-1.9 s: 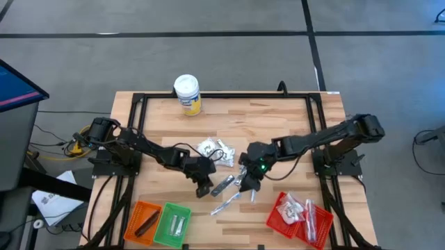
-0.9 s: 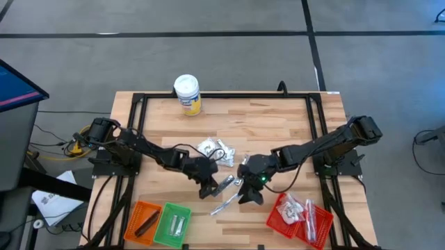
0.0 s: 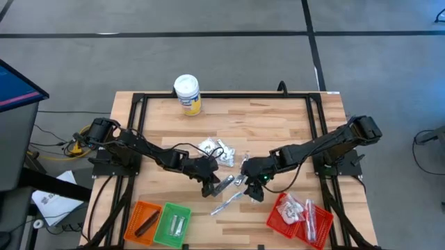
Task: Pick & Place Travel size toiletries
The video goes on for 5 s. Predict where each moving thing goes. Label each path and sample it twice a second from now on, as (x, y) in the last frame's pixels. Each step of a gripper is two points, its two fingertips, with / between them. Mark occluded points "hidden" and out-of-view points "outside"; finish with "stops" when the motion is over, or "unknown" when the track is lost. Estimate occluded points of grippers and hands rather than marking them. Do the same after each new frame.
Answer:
robot's left gripper: (220, 182)/(220, 182) (220, 179)/(220, 179) (222, 173)/(222, 173) (225, 164)/(225, 164) (226, 163)/(226, 163) (226, 159)/(226, 159) (226, 157)/(226, 157) stops
robot's right gripper: (244, 193)/(245, 184) (242, 181)/(241, 172) (247, 174)/(245, 164) (250, 171)/(245, 162) (249, 169)/(244, 161) (248, 165)/(242, 157) stops

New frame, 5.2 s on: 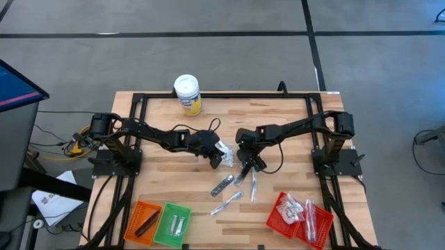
small wrapped toiletry tube: (245, 165) (245, 165) (244, 162) (241, 156) (237, 144) (234, 128) (232, 108) (223, 107) (217, 109) (216, 102) (215, 101)
robot's left gripper: (224, 154)/(224, 154) (224, 155)/(224, 155) (224, 156)/(224, 156) (224, 157)/(224, 157) (221, 134)/(221, 134) (211, 118)/(211, 118) (214, 122)/(214, 122) (215, 120)/(215, 120) (213, 113)/(215, 115) (211, 96)/(213, 100) (210, 95)/(213, 99)
robot's right gripper: (246, 164)/(241, 156) (245, 165)/(242, 159) (248, 161)/(247, 160) (244, 158)/(244, 156) (233, 143)/(233, 142) (234, 127)/(234, 125) (235, 108)/(236, 106) (220, 111)/(221, 110) (218, 106)/(218, 105) (216, 102)/(217, 101) (215, 100)/(215, 99)

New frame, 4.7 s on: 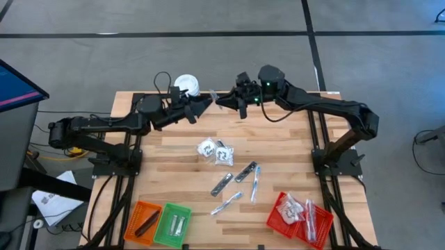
small wrapped toiletry tube: (216, 99) (215, 102) (213, 105) (213, 105) (213, 105) (214, 105) (214, 107) (212, 112) (205, 129) (202, 149) hidden
robot's left gripper: (210, 95)/(213, 99) (211, 97)/(213, 100) (211, 97)/(213, 101) (215, 99)/(217, 103) (215, 100)/(216, 101) (216, 100)/(216, 101) (216, 103)/(217, 103) (216, 106)/(216, 106) (206, 119)/(206, 120) (203, 155)/(204, 156) (192, 190)/(193, 191)
robot's right gripper: (216, 102)/(216, 101) (215, 100)/(215, 99) (213, 108)/(213, 107) (213, 108)/(213, 107) (213, 108)/(214, 107) (213, 108)/(214, 106) (213, 110)/(214, 105) (214, 108)/(215, 103) (215, 108)/(216, 104) (214, 113)/(215, 109) (210, 135)/(210, 130)

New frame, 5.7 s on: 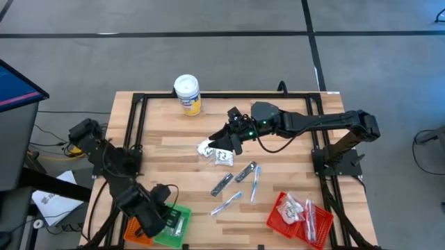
robot's left gripper: (166, 215)/(168, 216) (166, 221)/(168, 222) (167, 220)/(169, 221) (164, 219)/(167, 221) (164, 218)/(167, 219) (164, 217)/(167, 219) (163, 218)/(167, 220) (175, 208)/(178, 210) (184, 199)/(187, 201) (196, 186)/(200, 188) (211, 170)/(214, 172)
robot's right gripper: (208, 144)/(209, 139) (208, 141)/(209, 136) (207, 140)/(209, 134) (207, 138)/(209, 133) (207, 138)/(209, 133) (207, 138)/(209, 133) (207, 138)/(209, 133) (207, 139)/(209, 133) (212, 147)/(215, 141) (222, 160)/(226, 153) (237, 167)/(241, 158)

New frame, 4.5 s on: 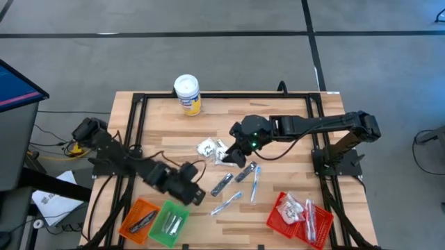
white toiletry packet: (224, 156) (224, 156) (224, 156) (224, 156) (224, 156) (225, 156) (227, 157) (229, 159) (232, 163) (235, 166) (238, 170)
robot's left gripper: (196, 186)/(200, 188) (211, 170)/(214, 172) (216, 160)/(220, 161) (214, 165)/(217, 164) (210, 160)/(216, 159) (212, 163)/(218, 163) (217, 162)/(221, 161) (220, 166)/(220, 166) (219, 168)/(219, 168) (224, 172)/(224, 172) (226, 171)/(226, 171)
robot's right gripper: (222, 160)/(226, 153) (237, 167)/(241, 158) (251, 150)/(251, 141) (260, 143)/(257, 138) (260, 139)/(256, 134) (259, 137)/(256, 133) (259, 137)/(256, 133) (259, 138)/(256, 134) (262, 149)/(258, 146) (255, 157)/(256, 156) (238, 157)/(239, 157)

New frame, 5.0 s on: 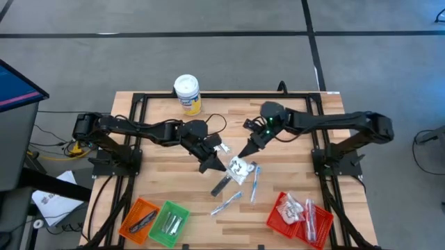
white toiletry packet: (238, 170) (238, 169) (239, 169) (241, 167) (247, 147) (251, 131) (250, 134) (244, 132) (238, 133) (236, 139) (230, 158)
robot's left gripper: (226, 171)/(226, 171) (226, 168)/(226, 168) (227, 166)/(227, 166) (227, 163)/(228, 165) (224, 137)/(225, 142) (236, 130)/(236, 135) (242, 128)/(238, 132) (241, 130)/(235, 135) (241, 133)/(235, 137) (237, 139)/(236, 139) (226, 162)/(225, 163)
robot's right gripper: (238, 157)/(239, 157) (234, 154)/(234, 155) (234, 155)/(234, 155) (235, 154)/(235, 154) (244, 137)/(244, 137) (263, 114)/(263, 114) (259, 126)/(259, 126) (252, 123)/(252, 123) (246, 123)/(246, 123) (246, 126)/(246, 126) (257, 139)/(255, 142)

